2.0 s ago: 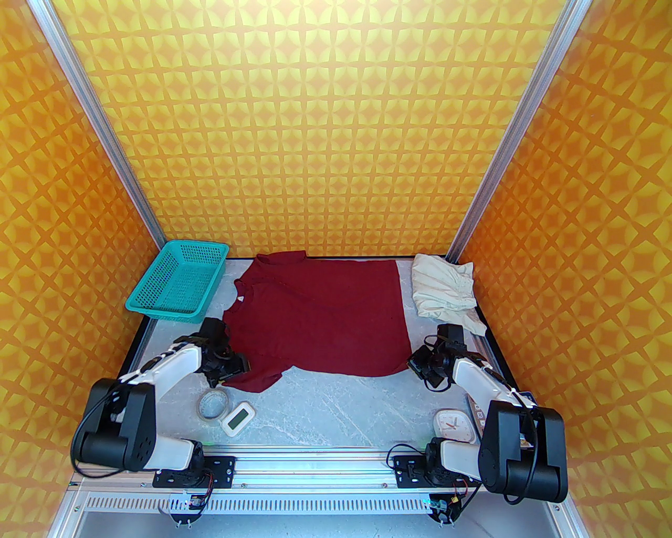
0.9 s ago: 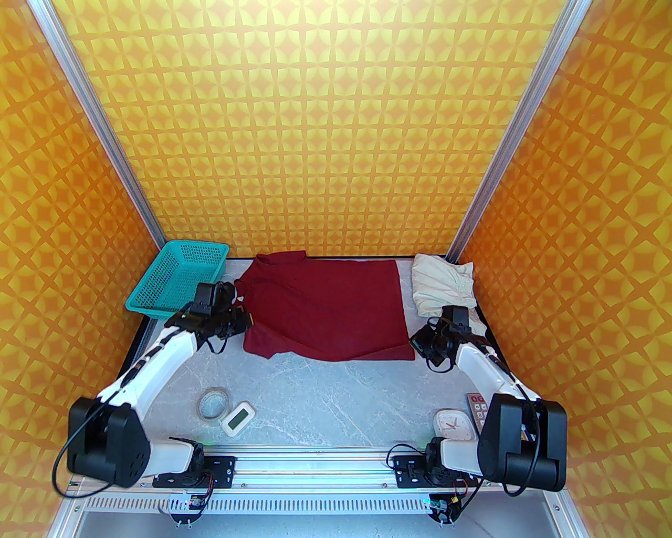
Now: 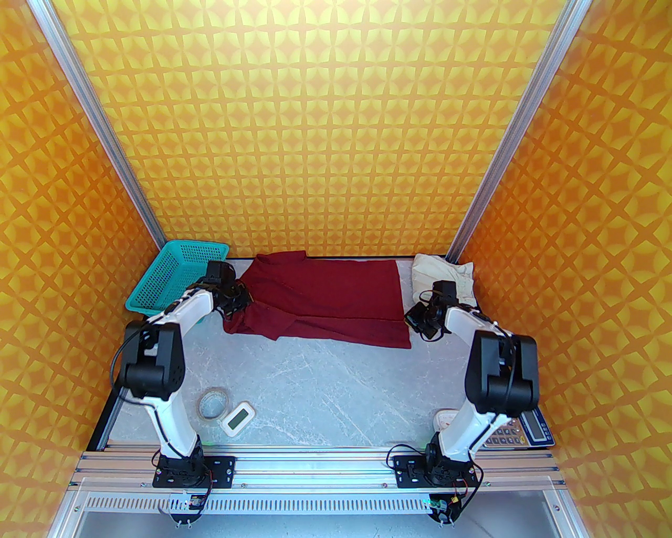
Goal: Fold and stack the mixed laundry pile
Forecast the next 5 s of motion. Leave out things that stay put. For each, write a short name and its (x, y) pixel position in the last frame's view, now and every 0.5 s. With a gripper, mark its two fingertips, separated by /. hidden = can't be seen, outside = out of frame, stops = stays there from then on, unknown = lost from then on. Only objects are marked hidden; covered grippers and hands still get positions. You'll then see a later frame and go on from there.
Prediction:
dark red T-shirt: (319, 298) (319, 298) (319, 298) (319, 298) (319, 298) (319, 298) (319, 298) (318, 305) (316, 319) (315, 333) (314, 338)
left gripper: (251, 297)/(249, 301) (251, 291)/(242, 303) (274, 317)/(264, 328) (280, 322)/(273, 328) (281, 309)/(278, 312) (291, 293)/(285, 300) (277, 294)/(269, 304) (260, 317)/(251, 327) (261, 320)/(252, 330) (267, 304)/(258, 314) (272, 296)/(262, 306)
right gripper: (404, 316)/(406, 319) (399, 310)/(407, 322) (385, 317)/(395, 328) (385, 319)/(395, 330) (385, 319)/(395, 330) (385, 319)/(395, 329) (383, 319)/(393, 330) (382, 329)/(392, 339) (382, 328)/(393, 338) (382, 316)/(393, 326) (382, 305)/(393, 315)

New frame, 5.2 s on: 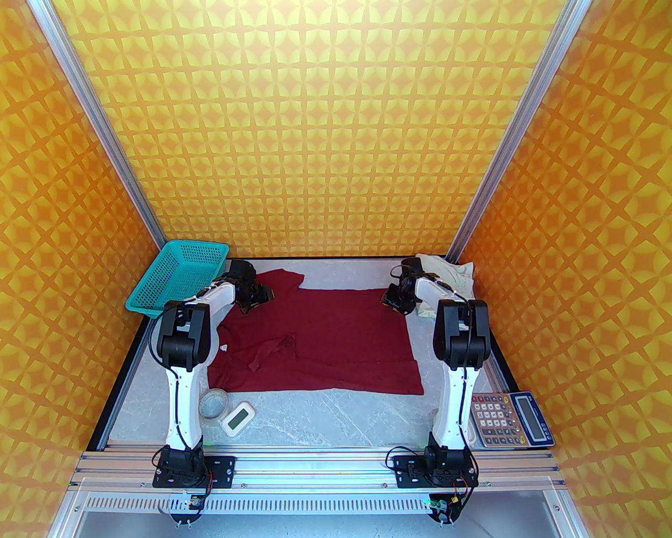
left gripper: (273, 295)/(264, 305) (273, 265)/(268, 276) (269, 270)/(264, 280) (262, 276)/(259, 281) (261, 277)/(259, 280) (258, 274)/(257, 277) (254, 278)/(253, 282) (247, 305)/(246, 308) (250, 313)/(245, 325) (285, 291)/(280, 303) (280, 301)/(277, 309)
right gripper: (382, 302)/(393, 311) (386, 277)/(396, 285) (387, 284)/(396, 291) (389, 288)/(393, 290) (390, 290)/(393, 292) (395, 289)/(398, 292) (398, 290)/(401, 293) (402, 309)/(405, 312) (396, 317)/(404, 327) (377, 313)/(385, 322) (372, 319)/(382, 327)

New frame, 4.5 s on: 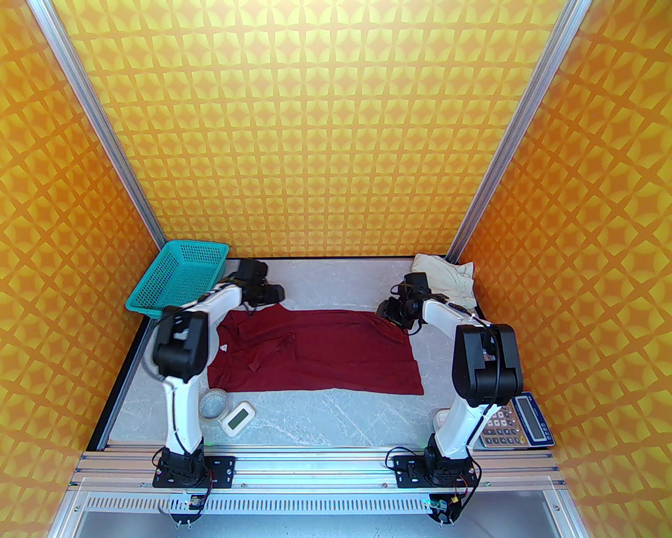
left gripper: (285, 291)/(280, 303) (280, 301)/(277, 309) (276, 310)/(274, 316) (276, 318)/(274, 321) (281, 321)/(279, 325) (283, 323)/(281, 326) (283, 322)/(281, 325) (283, 321)/(281, 324) (281, 321)/(278, 325) (278, 323)/(273, 330) (275, 325)/(268, 334)
right gripper: (377, 313)/(385, 322) (372, 319)/(382, 327) (368, 325)/(378, 332) (372, 330)/(382, 336) (388, 331)/(396, 338) (399, 329)/(405, 336) (400, 322)/(405, 328) (402, 315)/(406, 319) (400, 313)/(404, 318) (392, 320)/(399, 326) (383, 326)/(394, 334)

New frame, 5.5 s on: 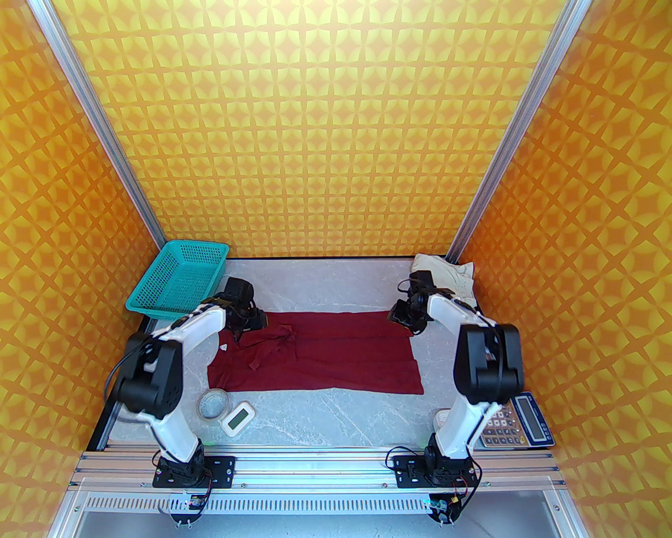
dark red T-shirt: (314, 352) (315, 349) (319, 339) (322, 331) (327, 330) (326, 335) (319, 342) stops
left gripper: (268, 319)/(260, 330) (268, 320)/(259, 330) (262, 326)/(253, 336) (258, 326)/(250, 336) (262, 303)/(255, 312) (267, 284)/(259, 291) (269, 282)/(261, 289) (270, 282)/(262, 289) (272, 282)/(264, 289) (276, 283)/(269, 290) (283, 283)/(276, 291)
right gripper: (388, 317)/(398, 326) (377, 317)/(387, 326) (382, 314)/(393, 323) (386, 315)/(396, 323) (384, 327)/(394, 335) (374, 352)/(385, 359) (329, 372)/(337, 382) (314, 396)/(322, 403) (323, 404)/(331, 411) (341, 379)/(350, 386) (347, 360)/(356, 367)

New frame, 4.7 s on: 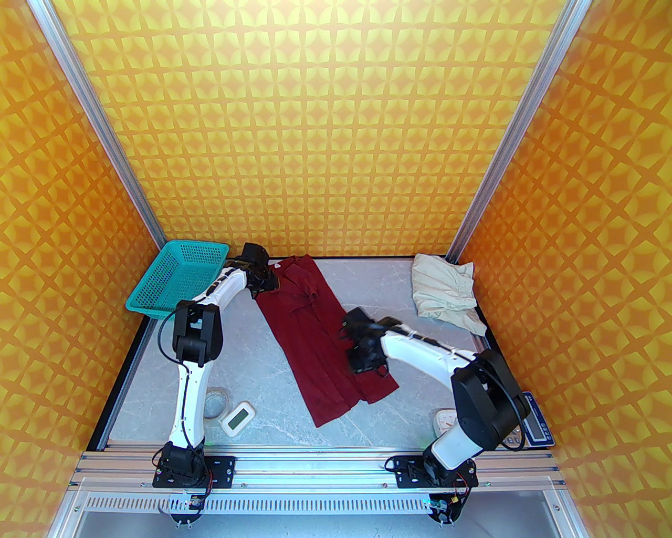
dark red T-shirt: (321, 342) (320, 345) (319, 348) (319, 350) (320, 350) (321, 348) (323, 346) (323, 346) (323, 346) (323, 336) (321, 315)
left gripper: (278, 284)/(271, 291) (286, 283)/(279, 291) (294, 283)/(287, 291) (300, 281)/(294, 290) (306, 277)/(300, 286) (303, 312)/(298, 324) (300, 380)/(296, 393) (298, 410)/(295, 423) (289, 418)/(287, 423) (293, 390)/(292, 394) (292, 328)/(291, 331)
right gripper: (349, 367)/(358, 373) (346, 355)/(354, 363) (343, 343)/(350, 354) (338, 323)/(345, 334) (331, 291)/(338, 299) (344, 318)/(350, 327) (360, 374)/(365, 386) (360, 408)/(365, 420) (363, 416)/(365, 421) (363, 385)/(364, 389) (356, 324)/(357, 328)

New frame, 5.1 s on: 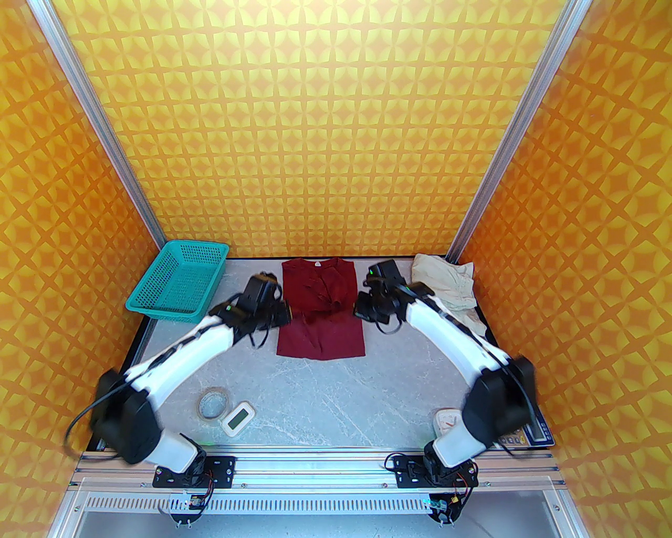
left gripper: (291, 314)/(290, 317) (292, 307)/(290, 310) (289, 304)/(286, 314) (288, 336)/(283, 348) (288, 344)/(282, 355) (287, 348)/(282, 357) (285, 356)/(282, 362) (283, 344)/(282, 349) (282, 311)/(281, 315) (288, 294)/(285, 299) (303, 284)/(299, 294)
right gripper: (354, 311)/(356, 314) (350, 299)/(353, 304) (356, 308)/(362, 317) (358, 340)/(369, 352) (359, 350)/(371, 360) (361, 354)/(370, 361) (363, 358)/(368, 363) (366, 344)/(368, 348) (363, 304)/(364, 307) (353, 281)/(356, 285) (354, 286)/(360, 293)

